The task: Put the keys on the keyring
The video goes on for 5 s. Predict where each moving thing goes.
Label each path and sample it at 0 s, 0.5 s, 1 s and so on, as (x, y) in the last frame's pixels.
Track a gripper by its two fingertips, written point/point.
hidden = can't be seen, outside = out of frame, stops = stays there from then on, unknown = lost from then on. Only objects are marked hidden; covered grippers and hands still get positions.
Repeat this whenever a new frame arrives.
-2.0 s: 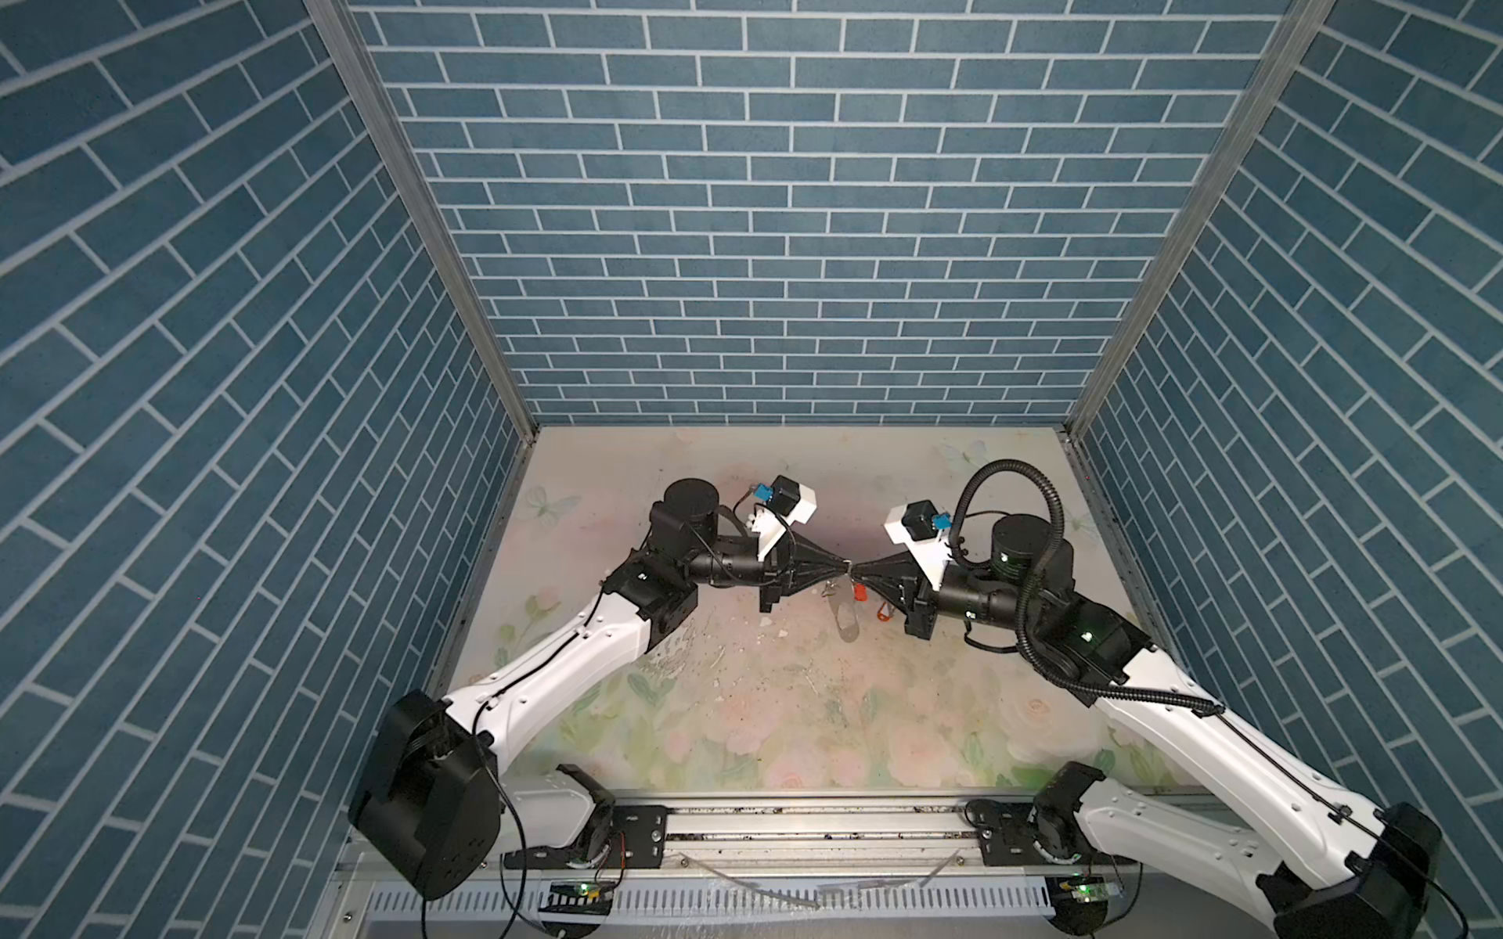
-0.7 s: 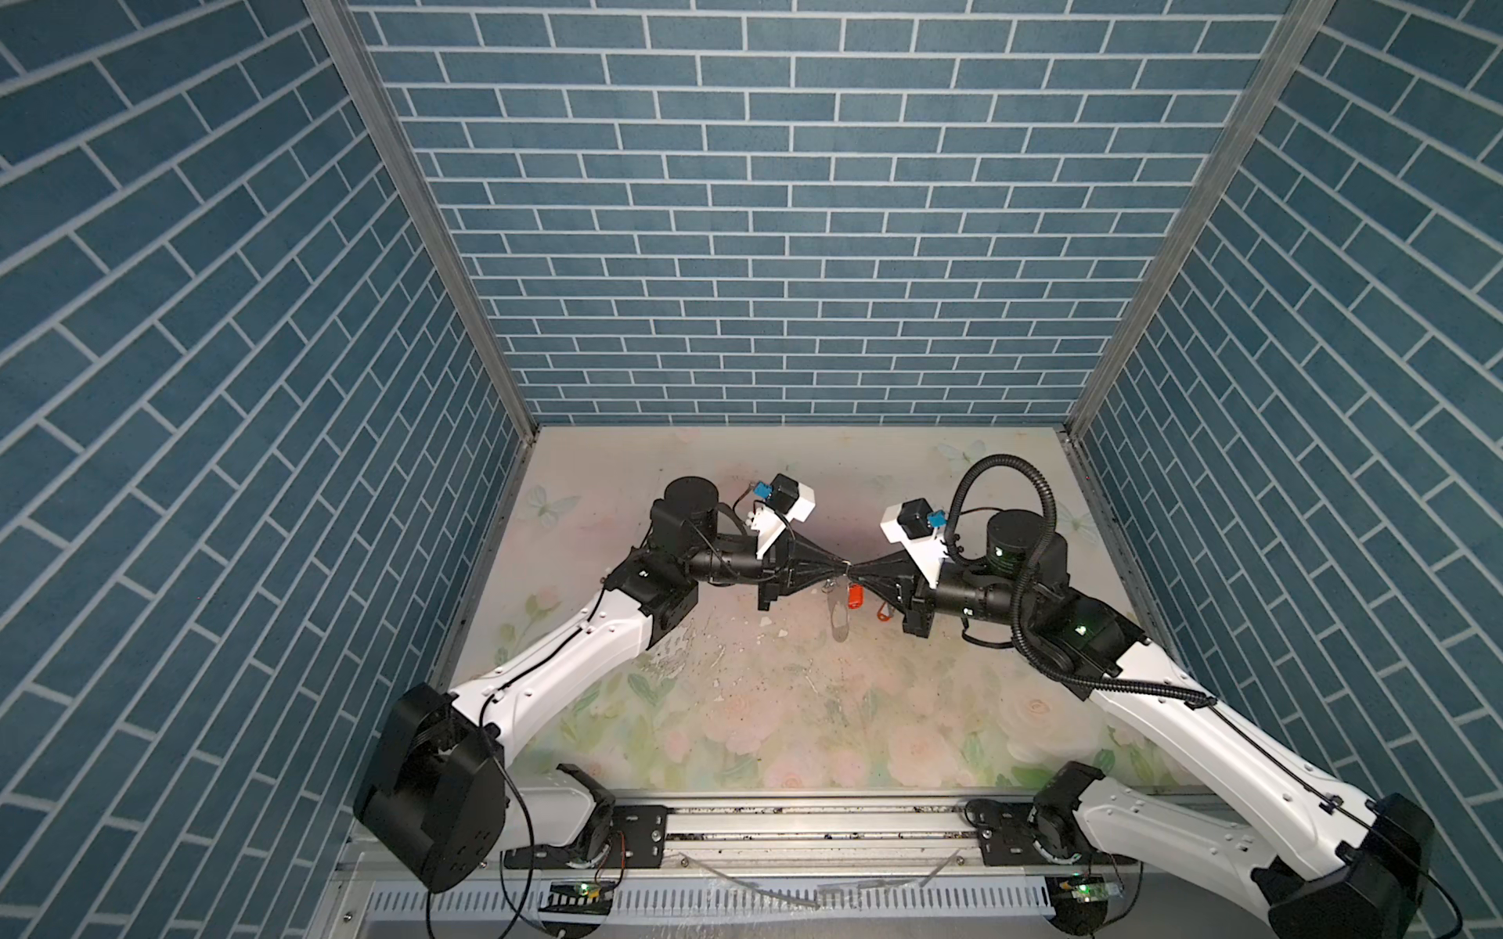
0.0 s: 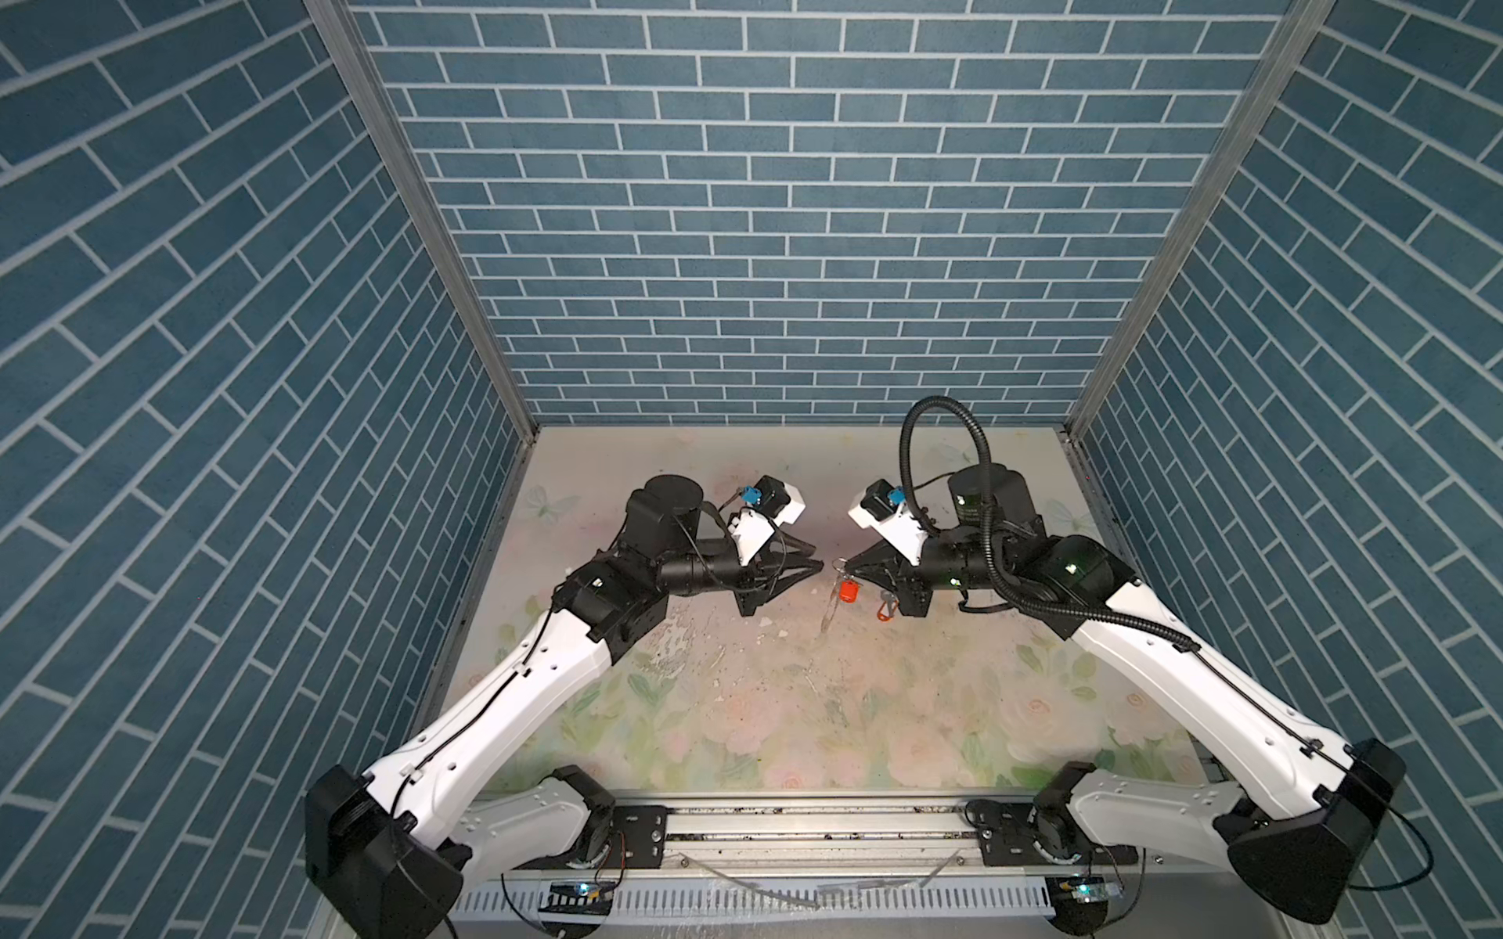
robot's left gripper: (815, 552)/(822, 566) (828, 557)/(836, 573) (837, 554)/(844, 571) (846, 569)/(846, 570) (843, 571)/(843, 571) (845, 550)/(845, 550) (844, 542)/(844, 542) stops
robot's right gripper: (848, 567)/(848, 567) (846, 570)/(846, 570) (848, 579)/(848, 579) (847, 577)/(847, 577) (852, 576)/(853, 575) (844, 577)/(844, 576) (821, 575)/(821, 575) (818, 584)/(819, 584) (846, 569)/(850, 560) (848, 564)/(854, 555) (862, 554)/(869, 544)

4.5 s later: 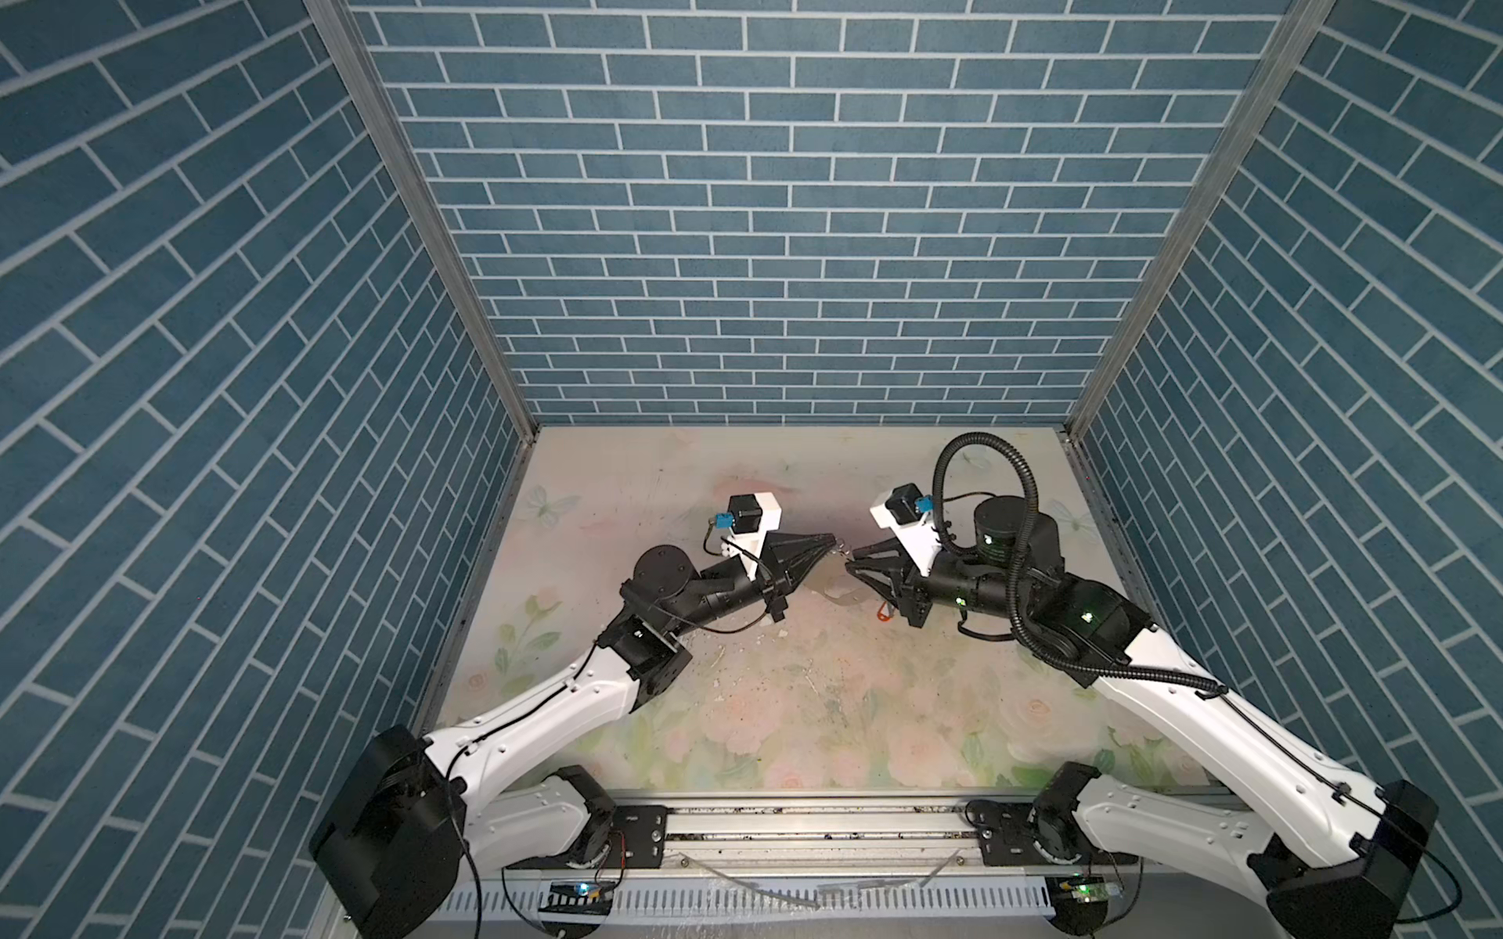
metal loop with keyring: (843, 577) (841, 580) (838, 582) (836, 585) (821, 590) (823, 582) (829, 581) (828, 593) (838, 596) stops
robot's right gripper: (848, 564)/(854, 555) (862, 554)/(869, 544) (844, 551)/(851, 543) (834, 545)/(838, 538) (816, 562)/(820, 557) (809, 577)/(810, 574) (861, 557)/(865, 552) (844, 575)/(848, 568) (847, 569)/(852, 561) (847, 564)/(851, 555) (843, 574)/(845, 569)

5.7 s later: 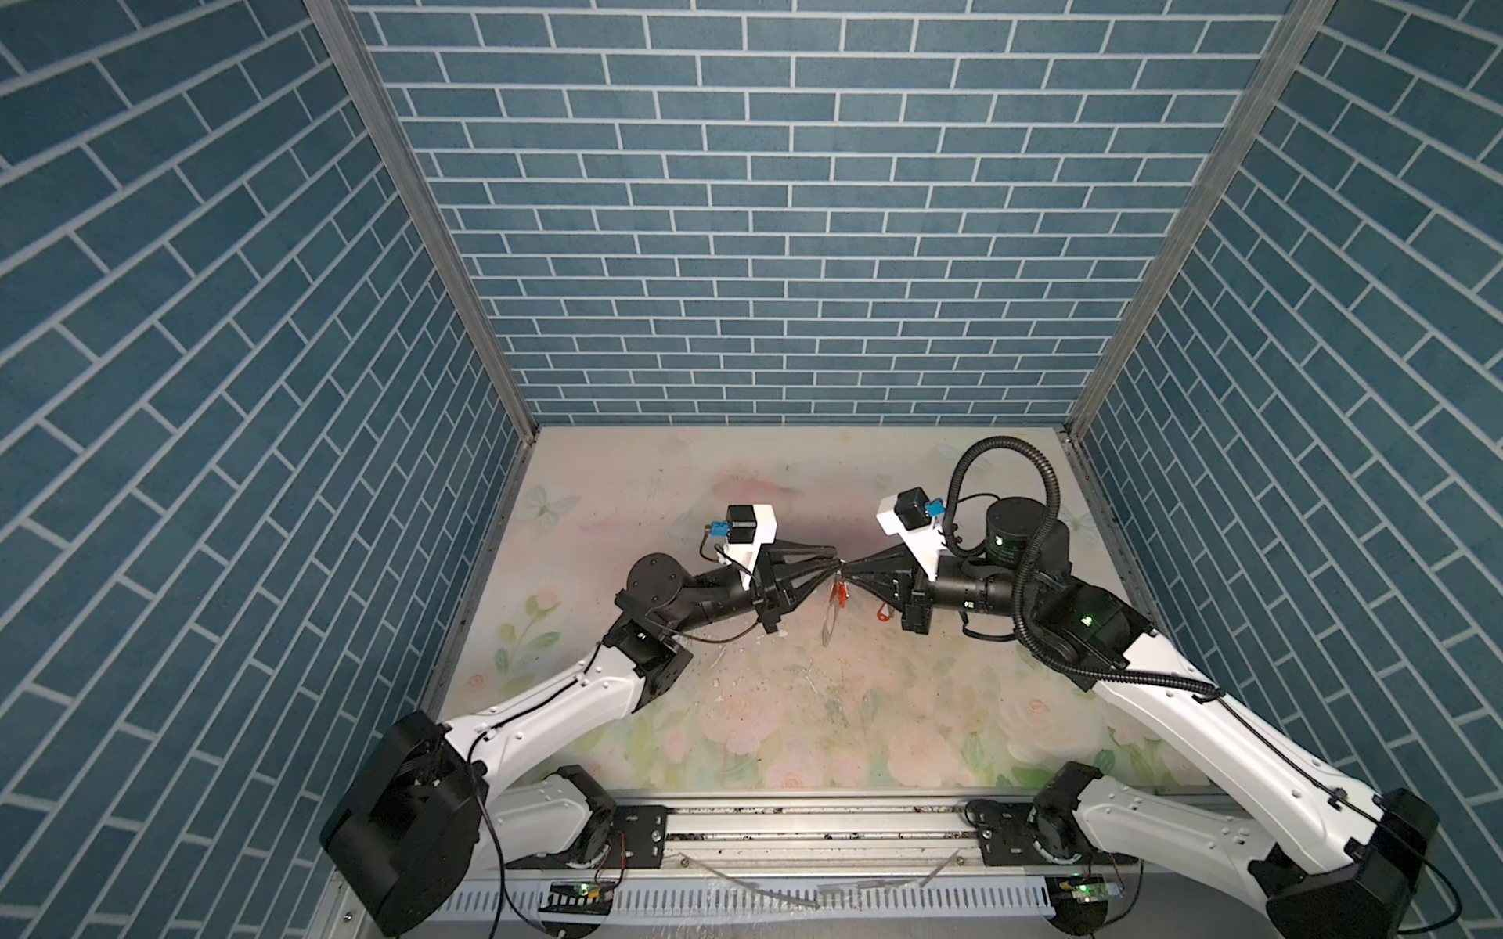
metal loop with keyring: (831, 606) (819, 593) (814, 595) (820, 609) (826, 612) (825, 602) (825, 583) (823, 586) (817, 588) (807, 591) (794, 594)
red-headed key: (838, 592) (832, 577) (832, 578) (835, 590) (833, 591) (831, 582) (831, 566) (831, 568) (830, 570) (825, 568) (817, 563)
robot's left gripper: (834, 551)/(838, 562) (785, 521)/(795, 538) (795, 556)/(805, 571) (818, 555)/(825, 572) (829, 564)/(829, 564) (822, 569)/(822, 569) (823, 549)/(823, 549) stops
robot's right gripper: (844, 571)/(844, 570) (836, 555)/(836, 555) (836, 564)/(836, 564) (834, 573)/(834, 572) (833, 572)/(833, 571) (842, 569)/(845, 561) (835, 541)/(840, 536) (818, 540)/(821, 537) (809, 539)/(810, 538) (809, 552)/(810, 551) (795, 571)/(795, 571)

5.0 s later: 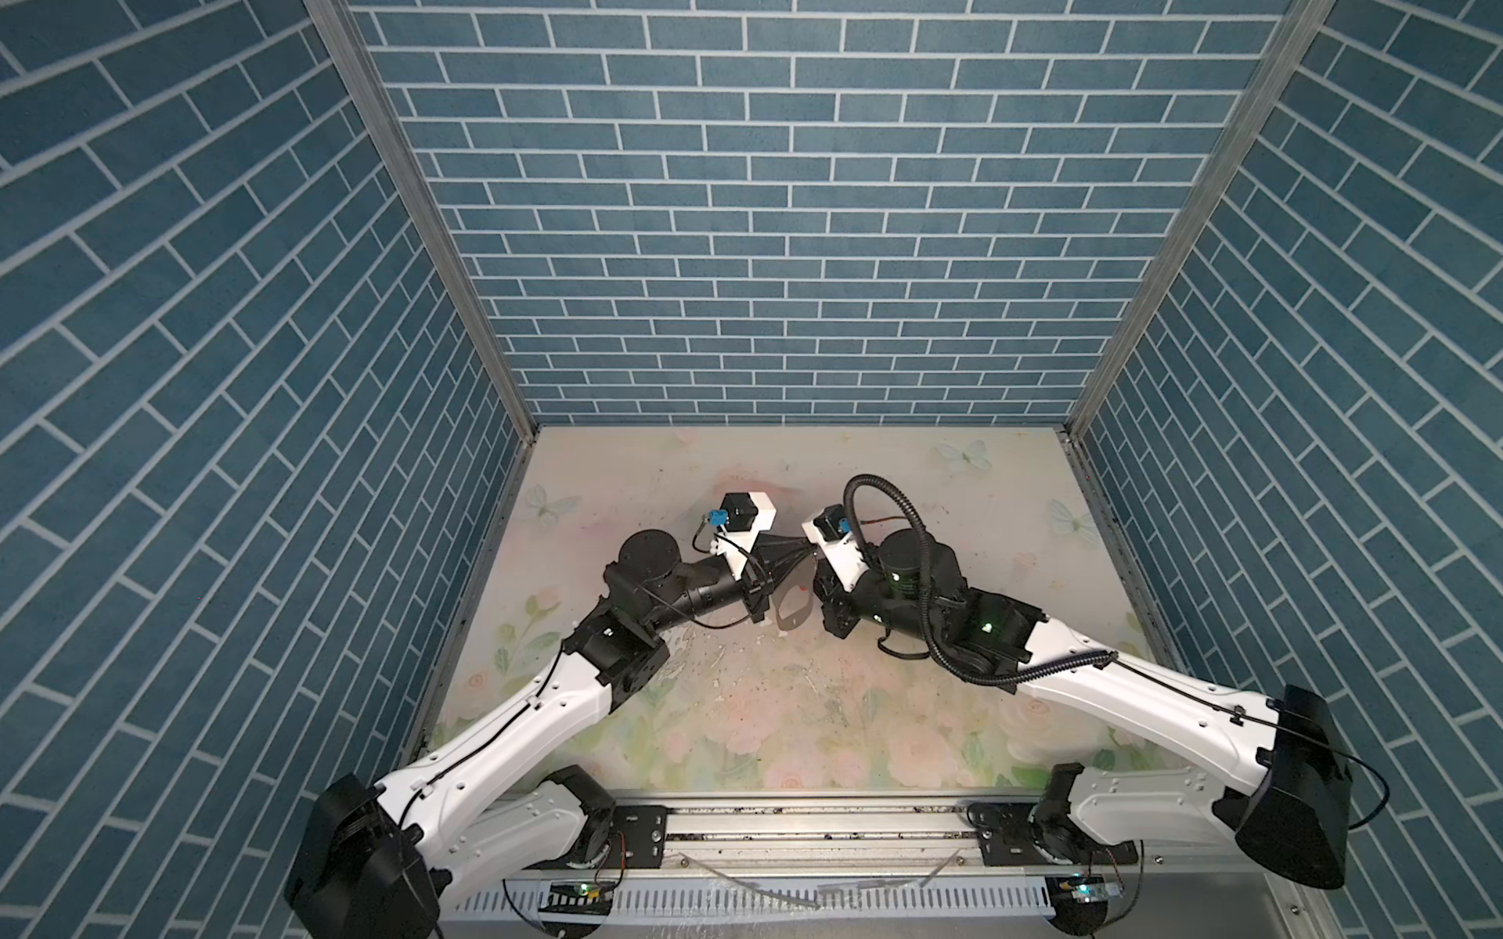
robot's right gripper: (795, 571)/(795, 571) (796, 569)/(798, 567) (826, 553)/(832, 548) (824, 555)/(830, 550) (811, 563)/(816, 557) (806, 563)/(811, 558) (823, 556)/(829, 550) (818, 558)/(823, 553) (799, 565)/(800, 564) (805, 574)/(805, 574) (833, 565)/(840, 557)

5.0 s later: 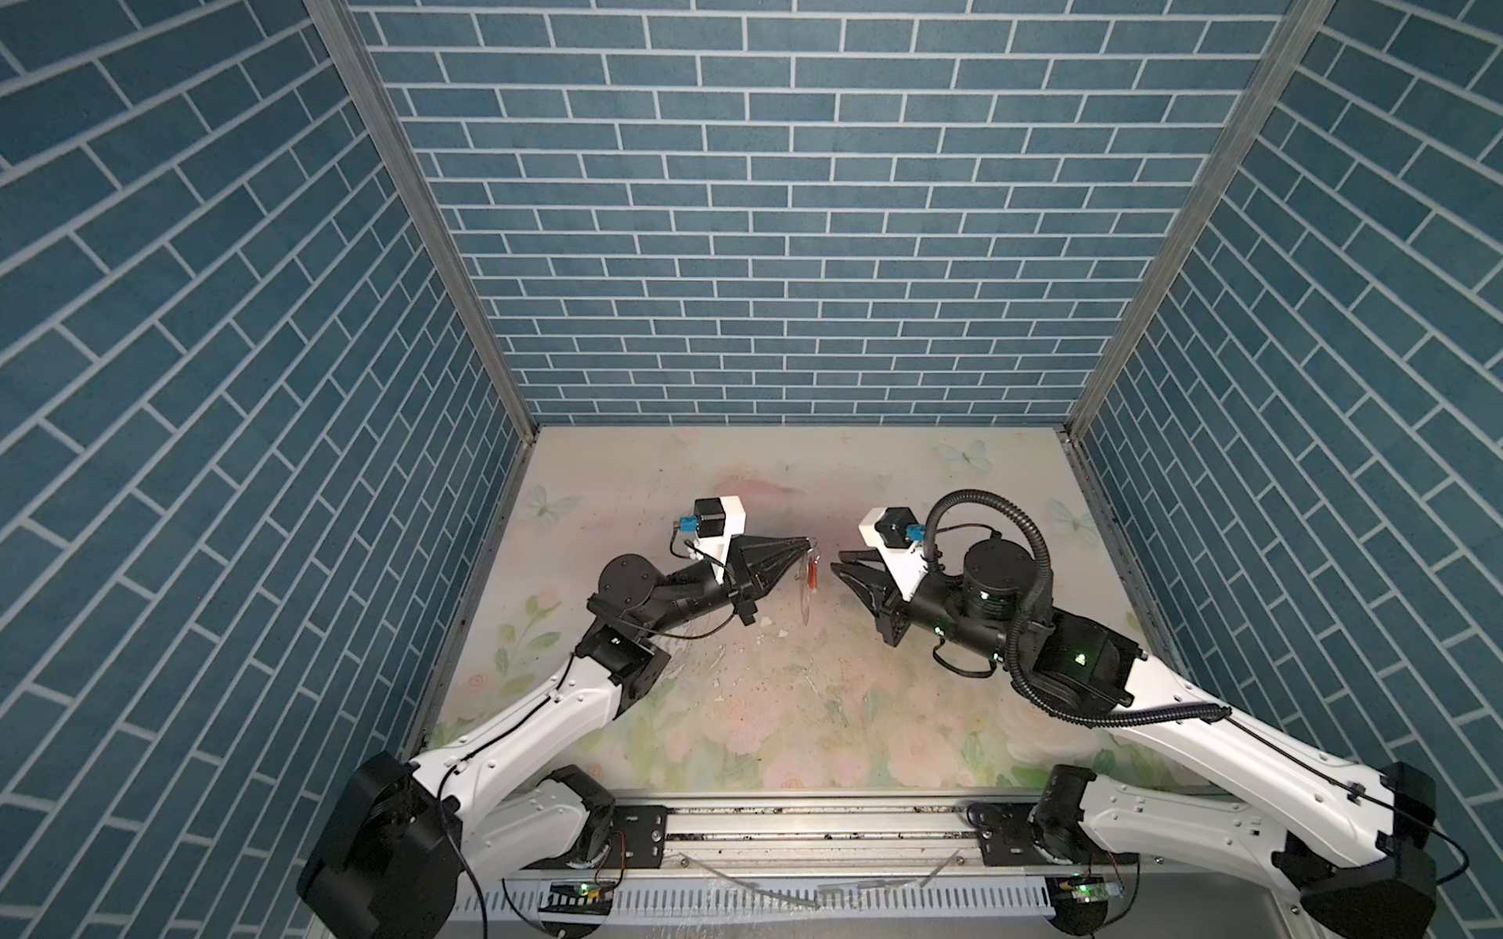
robot's right gripper: (833, 566)/(839, 558) (823, 566)/(835, 552) (824, 561)/(836, 546) (834, 553)/(840, 546) (830, 555)/(836, 547) (824, 563)/(827, 557) (824, 569)/(824, 568) (813, 575)/(813, 575) (812, 581)/(816, 572) (844, 571)/(852, 556) (828, 554)/(837, 540)

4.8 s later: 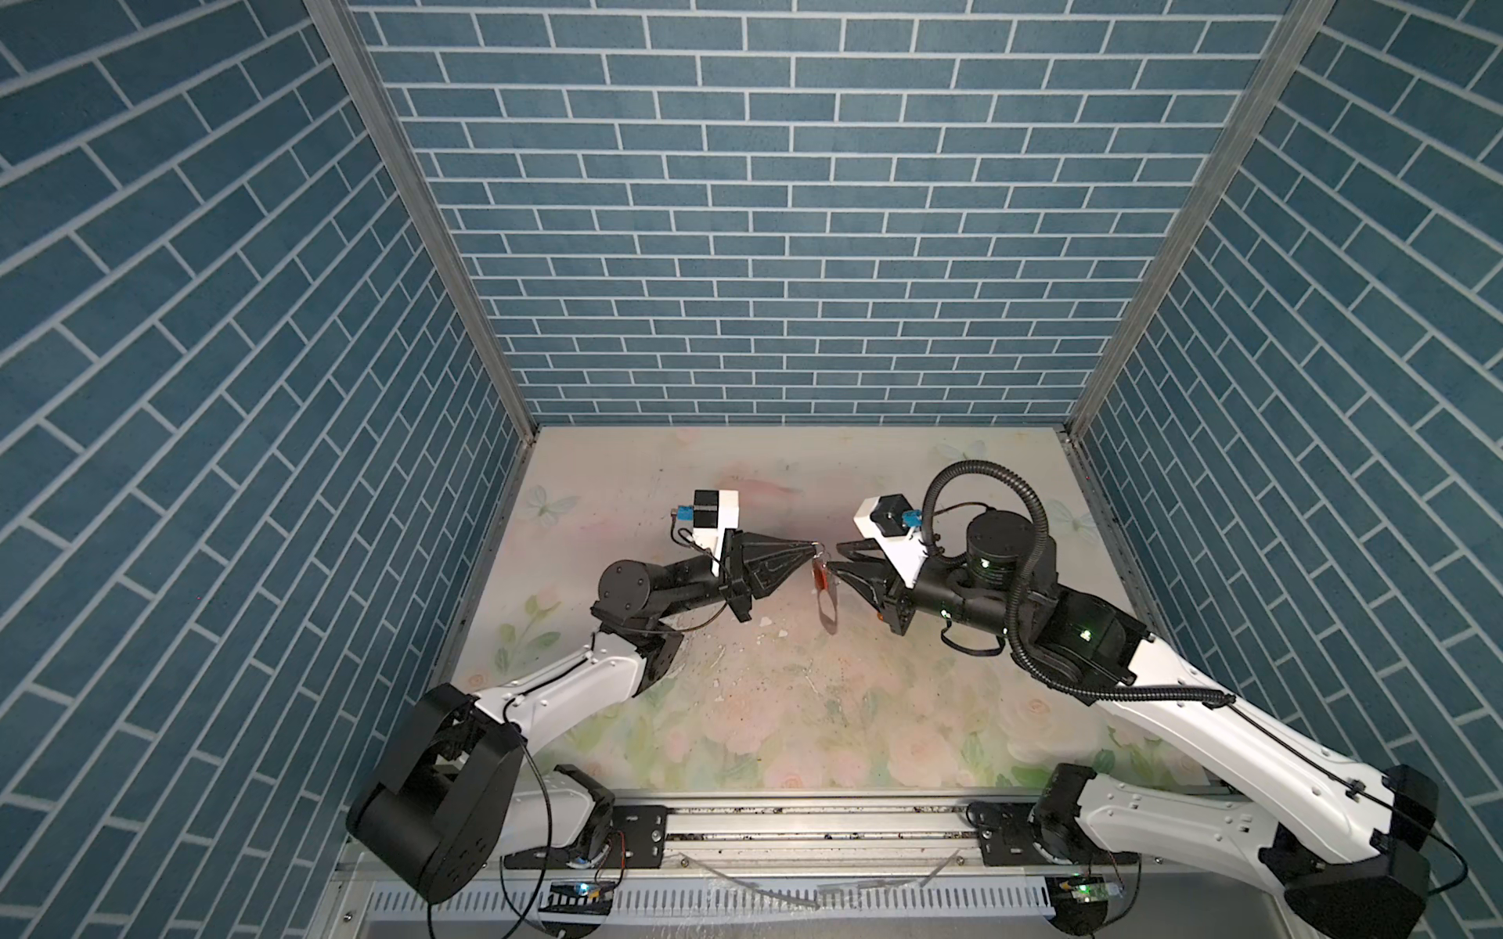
robot's left gripper: (813, 548)/(813, 548) (813, 550)/(813, 550) (812, 550)/(812, 550) (808, 538)/(810, 549) (781, 508)/(791, 524) (793, 562)/(803, 579) (794, 562)/(805, 581) (801, 562)/(809, 579) (808, 569)/(809, 570) (812, 571)/(812, 571) (822, 560)/(822, 560)
robot's right gripper: (830, 563)/(838, 549) (821, 547)/(829, 534) (817, 550)/(822, 540) (817, 548)/(818, 548) (823, 542)/(823, 542) (818, 556)/(818, 556) (818, 565)/(818, 565) (814, 567)/(814, 567) (811, 566)/(811, 566) (825, 567)/(826, 559) (830, 559)/(835, 548)

